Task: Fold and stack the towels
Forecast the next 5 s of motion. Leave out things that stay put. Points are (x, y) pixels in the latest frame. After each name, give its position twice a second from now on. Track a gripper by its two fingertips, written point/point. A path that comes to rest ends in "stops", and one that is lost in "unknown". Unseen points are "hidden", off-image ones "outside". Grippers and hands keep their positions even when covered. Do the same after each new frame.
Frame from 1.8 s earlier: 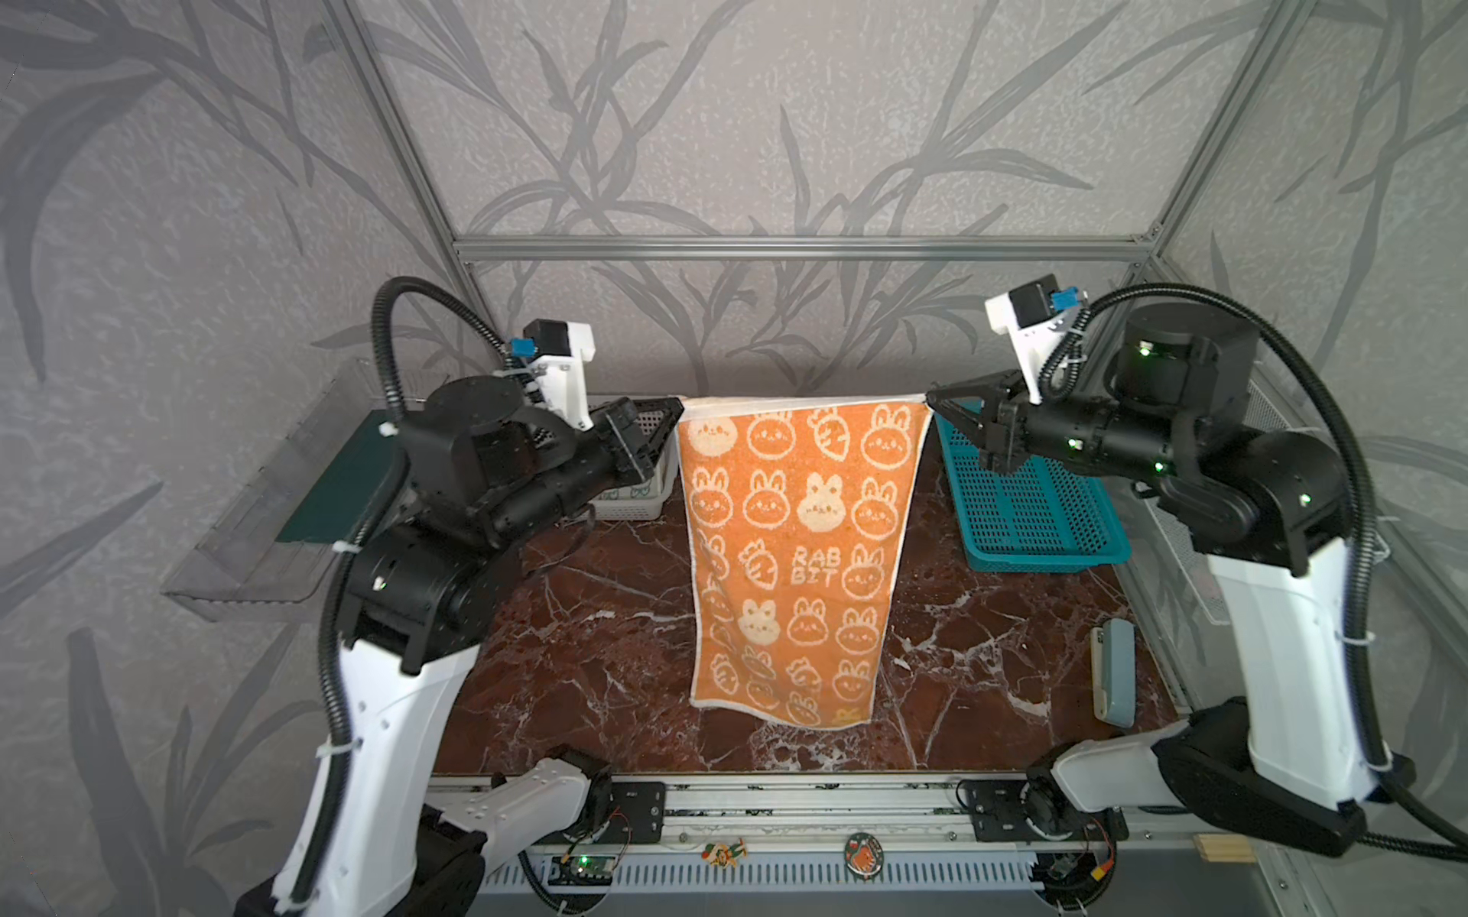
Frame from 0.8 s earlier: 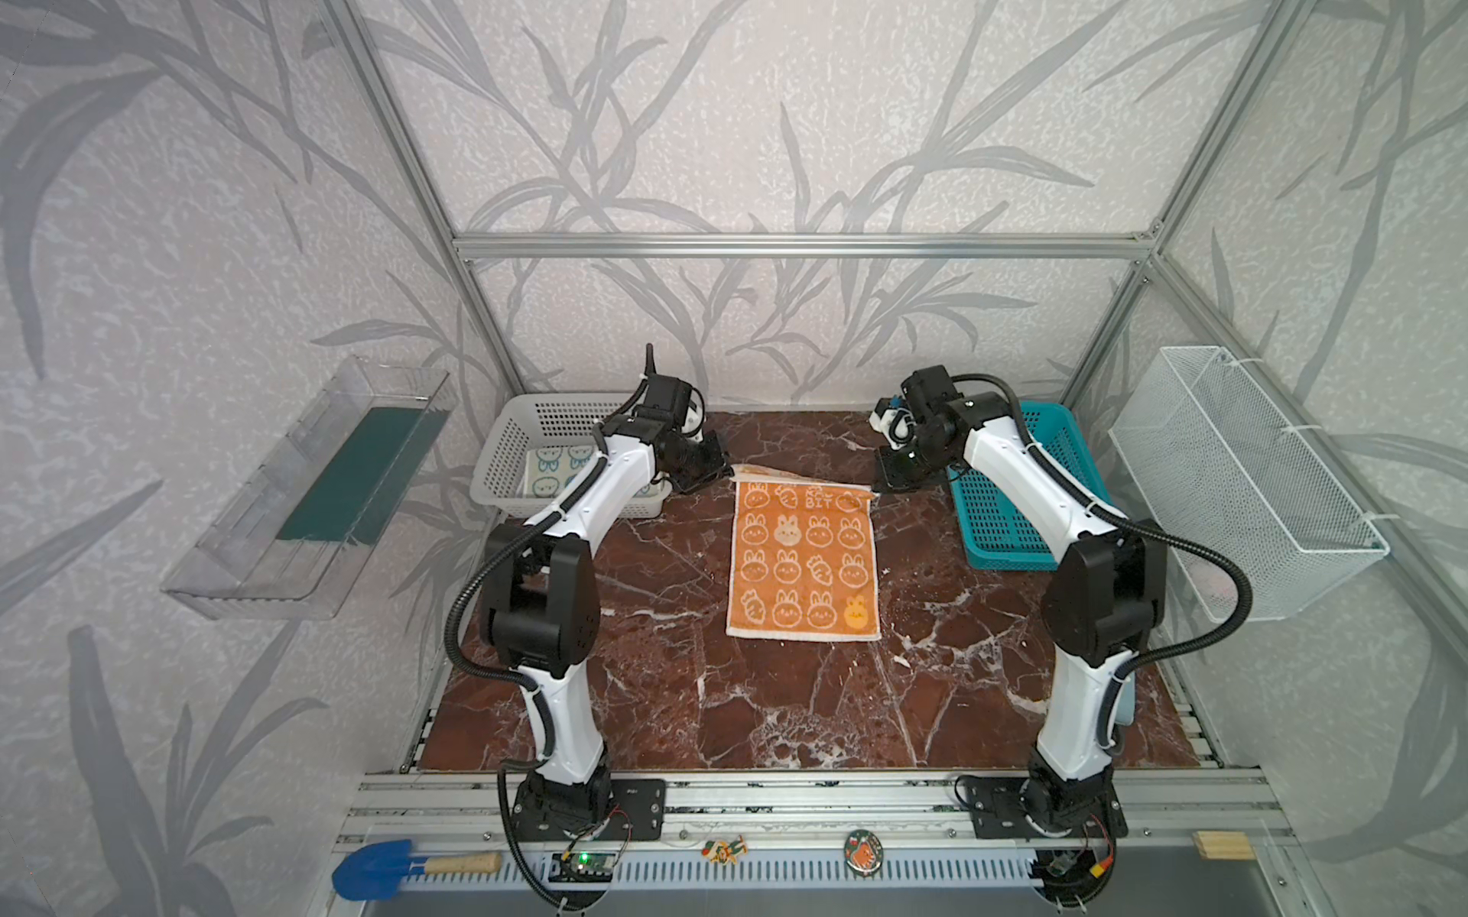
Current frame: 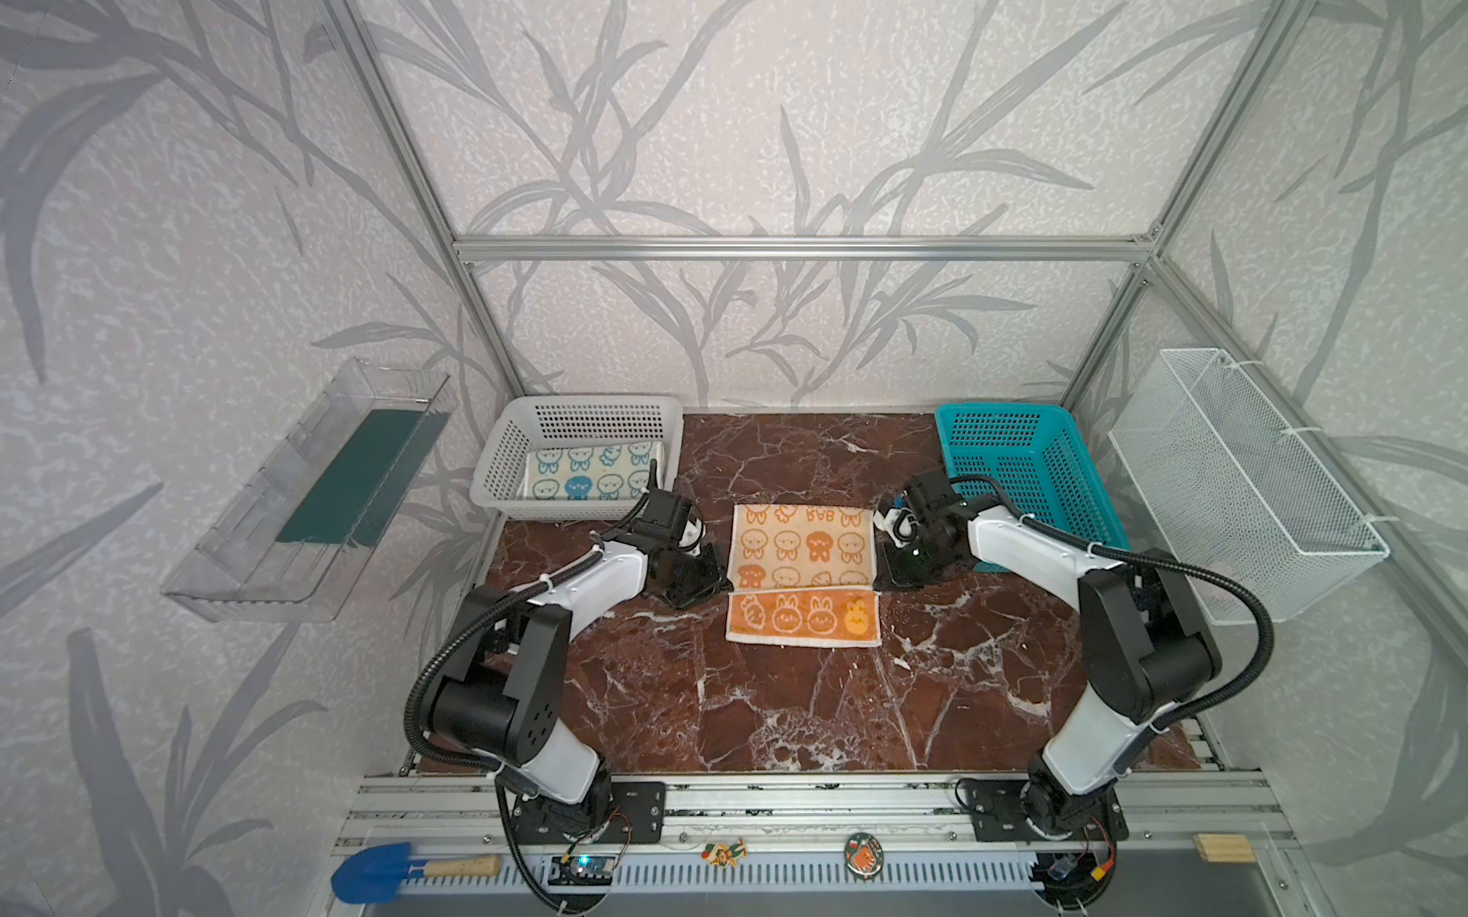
orange rabbit-print towel: (803, 575) (796, 566) (796, 566) (798, 572) (797, 548) (796, 534) (798, 547) stops
robot's left gripper: (733, 583)/(733, 583) (734, 544)/(734, 544) (729, 522)/(729, 522) (726, 596)/(726, 596) (732, 587)/(733, 587) (732, 536)/(732, 536) (729, 543)/(729, 543) (725, 568)/(725, 568) (728, 586)/(728, 586) (715, 592)/(734, 582) (753, 529)/(784, 511)
robot's right gripper: (878, 586)/(879, 586) (863, 549)/(865, 550) (871, 531)/(873, 531) (872, 606)/(873, 606) (857, 594)/(859, 594) (865, 549)/(867, 549) (871, 559)/(873, 559) (871, 586)/(873, 586) (867, 610)/(869, 610) (861, 611)/(887, 609) (829, 586)/(873, 590)

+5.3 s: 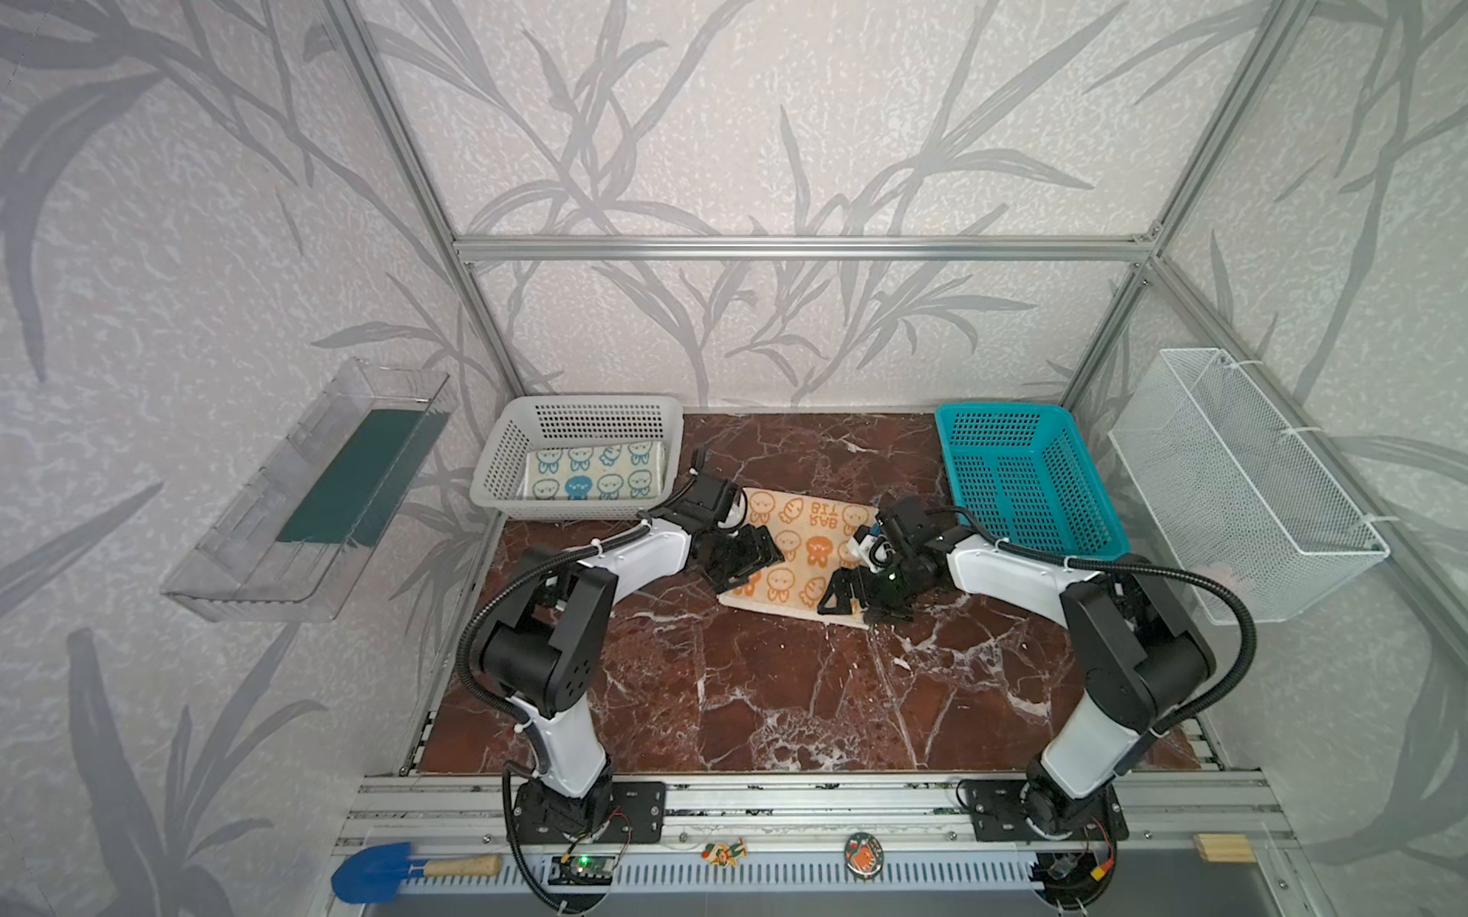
robot's left gripper: (755, 575)/(788, 556) (765, 599)/(799, 583) (755, 507)/(803, 492) (756, 503)/(795, 479) (736, 509)/(774, 486) (746, 480)/(786, 458) (757, 493)/(794, 469) (754, 493)/(793, 474) (755, 459)/(806, 466) (740, 470)/(790, 481) (741, 482)/(789, 489)
robot's right gripper: (820, 610)/(863, 619) (841, 597)/(884, 606) (838, 497)/(880, 506) (814, 486)/(851, 502) (817, 492)/(853, 508) (817, 483)/(852, 497) (815, 481)/(848, 498) (834, 484)/(868, 500) (850, 484)/(892, 488) (849, 497)/(876, 494) (859, 502)/(868, 501)

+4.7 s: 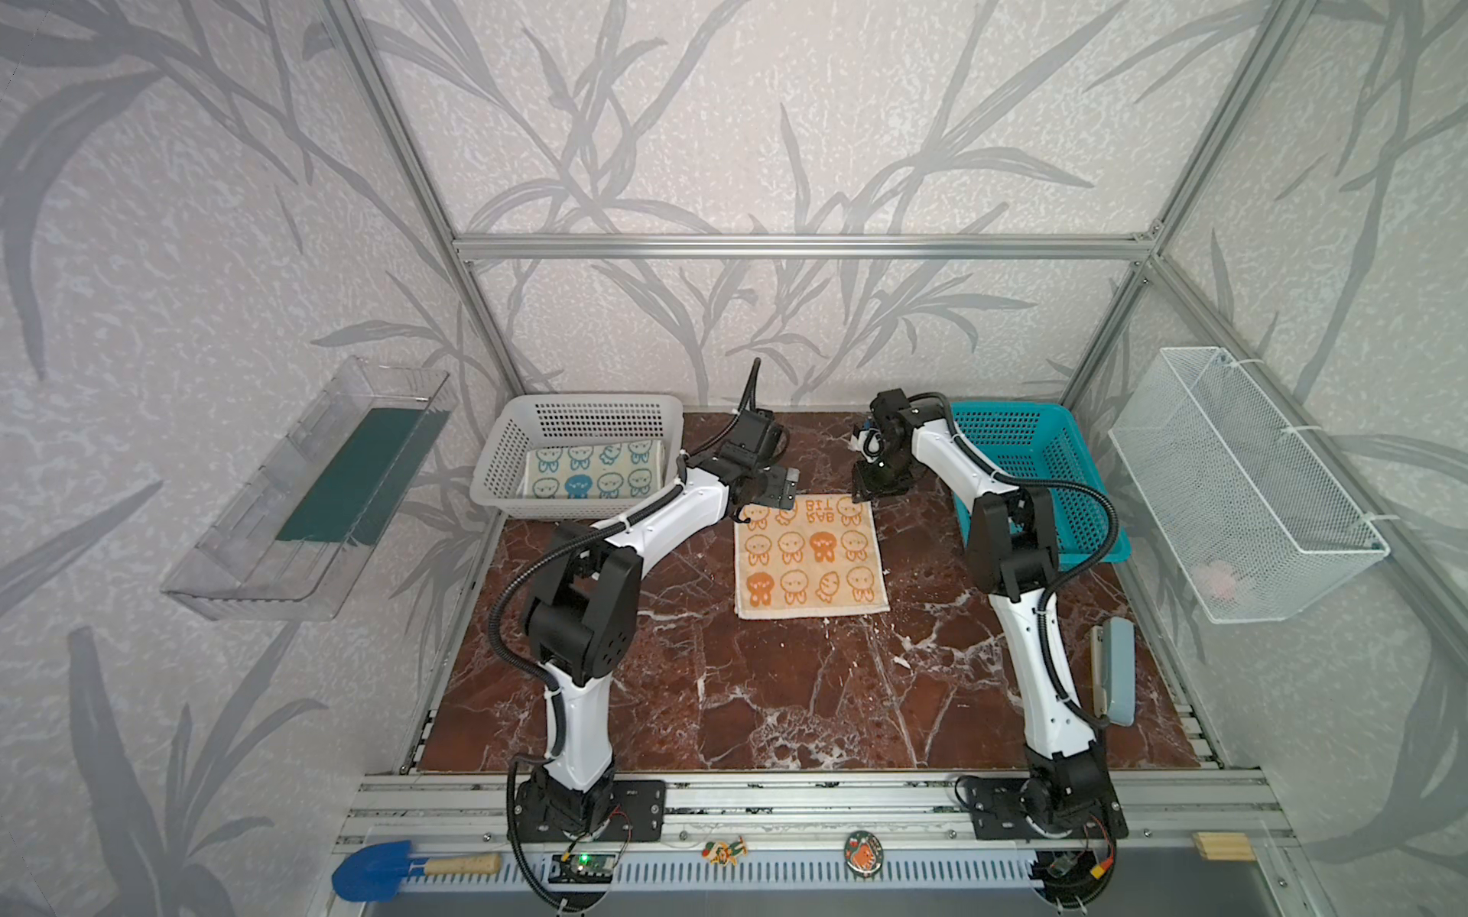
robot's left gripper: (743, 473)/(793, 484) (735, 485)/(782, 485) (743, 488)/(774, 481) (741, 497)/(762, 493) (747, 498)/(752, 497) (746, 497)/(746, 497) (741, 489)/(741, 489) (731, 513)/(731, 513) (734, 566)/(734, 566) (736, 545)/(736, 545) (732, 532)/(732, 532)
robot's right gripper: (853, 501)/(874, 497) (861, 502)/(863, 502) (860, 503)/(861, 503) (860, 503)/(861, 503) (859, 503)/(861, 503) (859, 503)/(860, 503) (866, 501)/(867, 501) (871, 522)/(872, 522) (876, 576)/(878, 576) (866, 561)/(868, 561) (870, 546)/(871, 546)

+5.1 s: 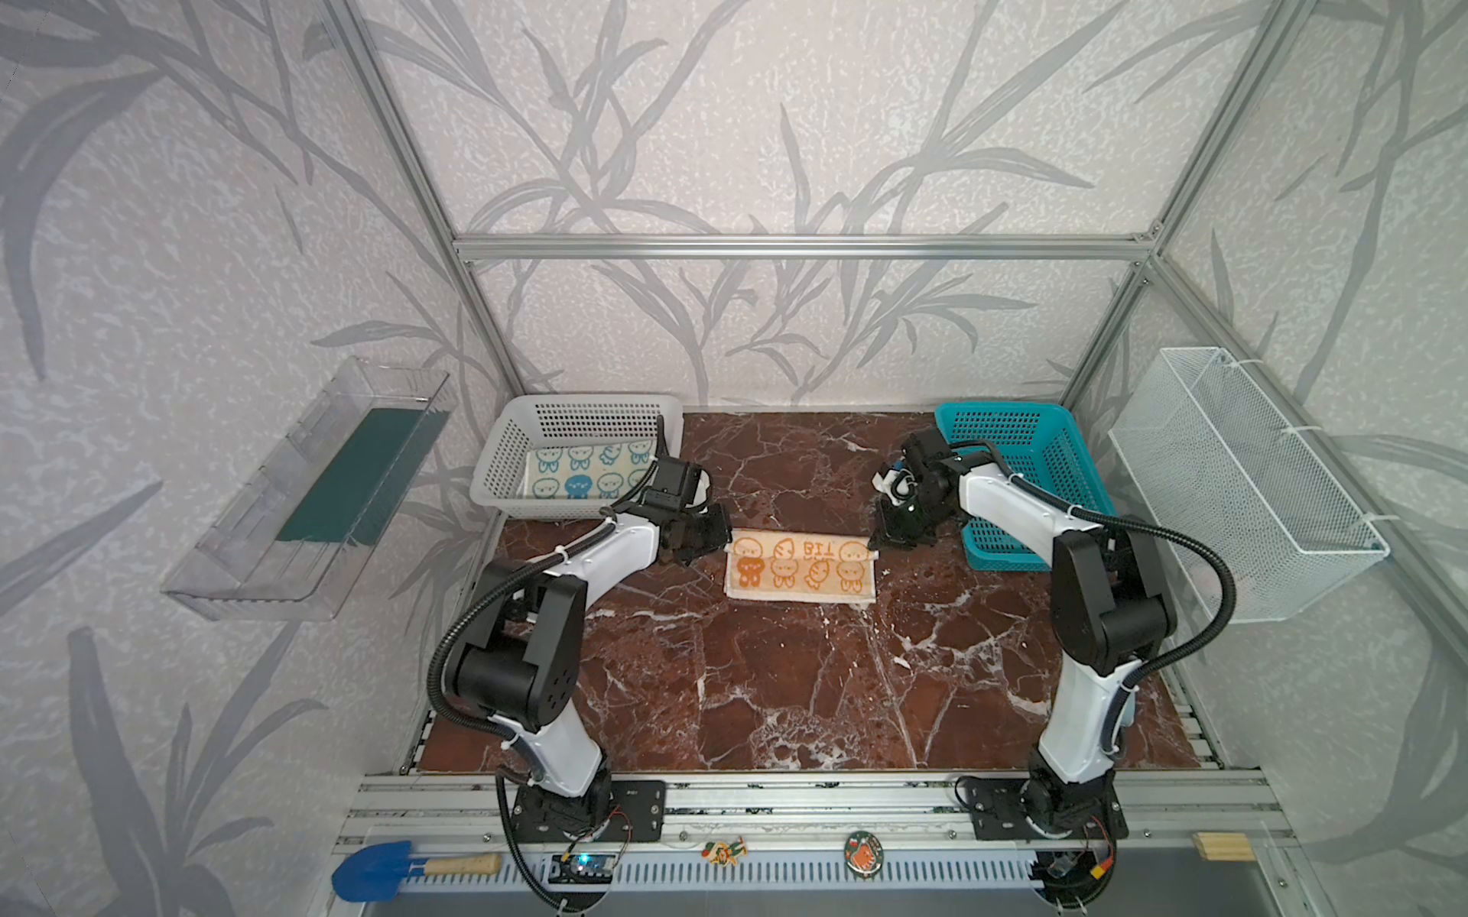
robot's left gripper: (732, 532)/(732, 532) (733, 554)/(733, 554) (734, 558)/(734, 558) (717, 560)/(751, 547) (746, 571)/(785, 551) (742, 579)/(782, 559) (726, 577)/(773, 563) (738, 570)/(776, 561) (756, 570)/(773, 567) (770, 573)/(770, 573) (745, 543)/(745, 543)
robot's right gripper: (870, 547)/(872, 548) (875, 568)/(877, 568) (870, 595)/(872, 595) (853, 580)/(886, 583) (822, 603)/(862, 614) (830, 581)/(872, 589) (847, 580)/(893, 581) (833, 587)/(879, 587) stops

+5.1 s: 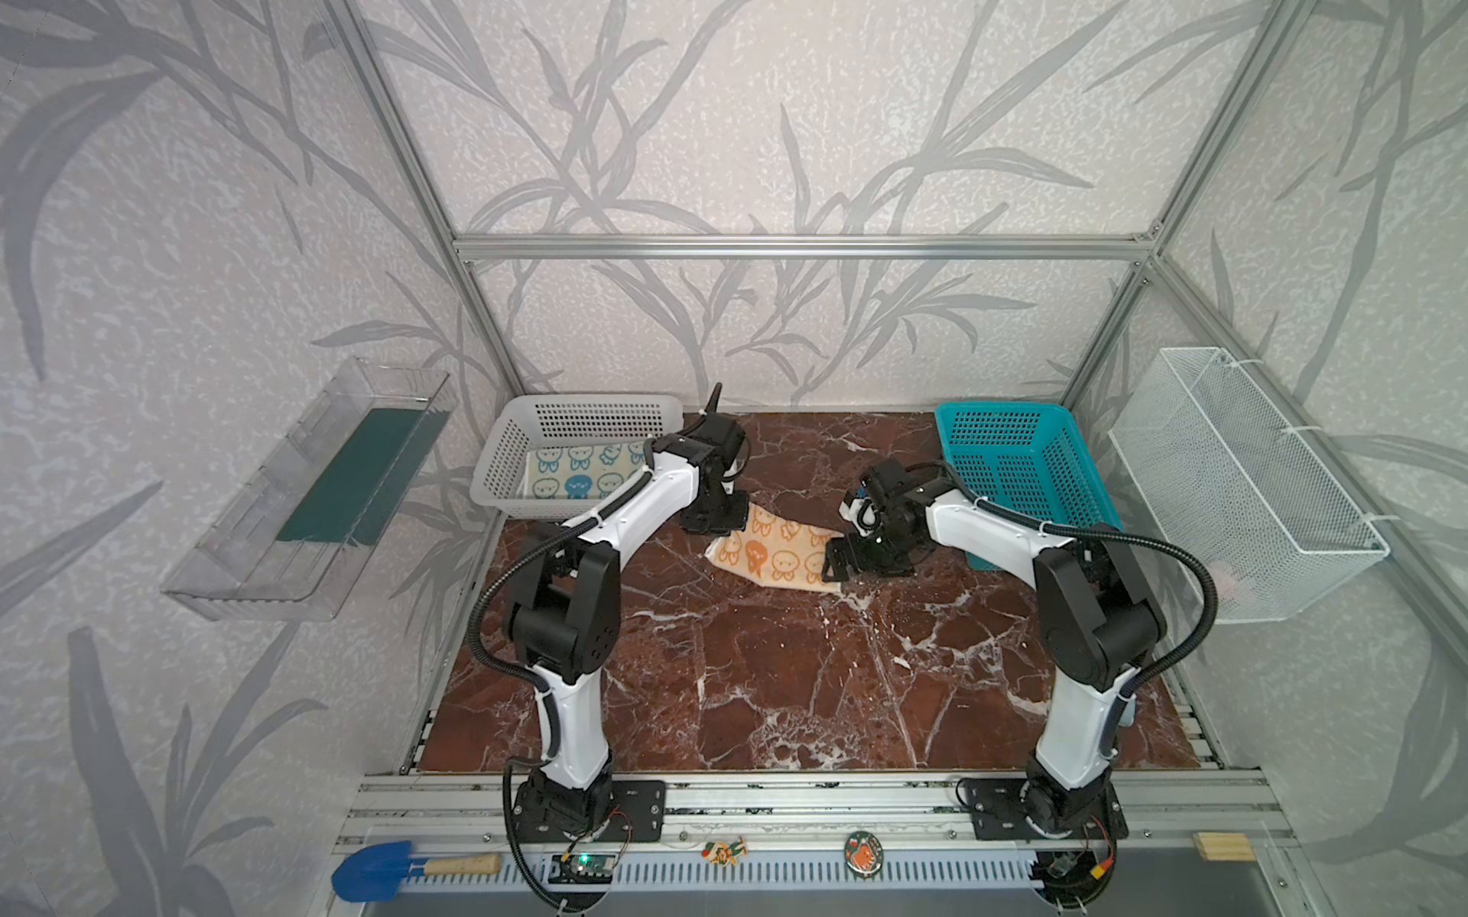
orange rabbit-print towel: (775, 550) (711, 493) (672, 463) (656, 458) (640, 458) (608, 465) (601, 468) stops
robot's left gripper: (733, 530)/(734, 530) (683, 454)/(684, 454) (638, 427)/(639, 427) (605, 438)/(605, 438) (576, 439)/(576, 439) (544, 443)/(544, 443) (530, 461)/(552, 462) (517, 429)/(570, 426) (571, 411)/(629, 414) (566, 492)/(626, 484) (558, 536)/(615, 516)
robot's right gripper: (823, 579)/(869, 576) (798, 515)/(842, 511) (760, 460)/(802, 450) (742, 468)/(784, 460) (735, 471)/(776, 463) (731, 471)/(773, 464) (734, 486)/(775, 479) (732, 489)/(773, 481) (773, 478)/(820, 465) (896, 519)/(953, 511) (974, 525)/(1038, 534)

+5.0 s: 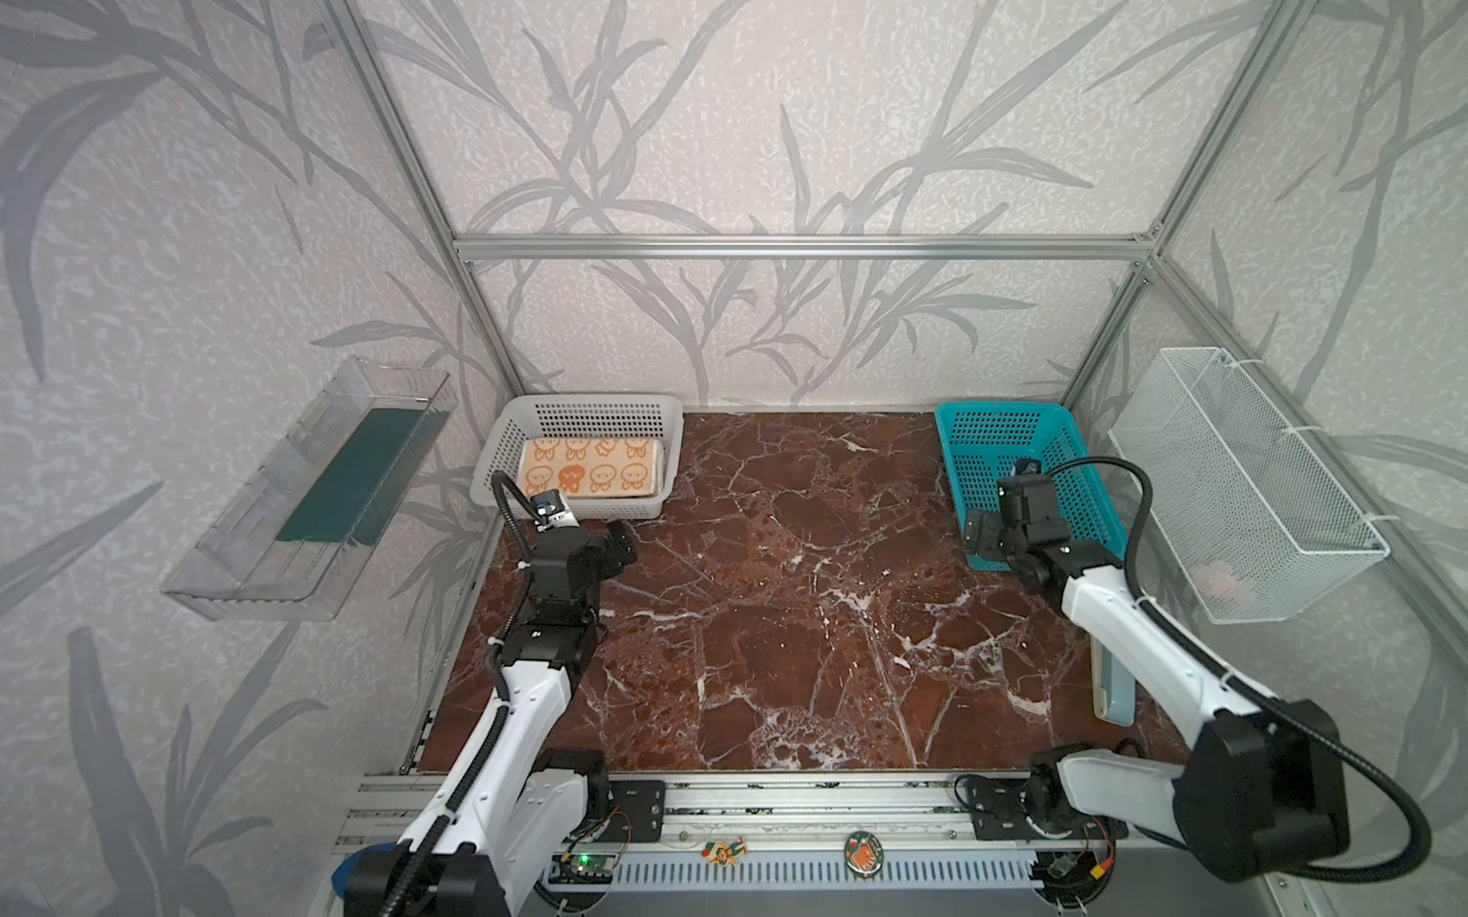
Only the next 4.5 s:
teal plastic basket: (1025, 481) (1025, 481) (964, 473) (843, 468) (819, 479) stops
robot's right gripper: (974, 525)/(1038, 534) (947, 530)/(978, 534) (892, 523)/(901, 524) (761, 511)/(770, 513) (734, 517)/(786, 520) (948, 509)/(1010, 514) (953, 541)/(1012, 542) (949, 551)/(1009, 549) (948, 547)/(1004, 544) (948, 535)/(1004, 533)

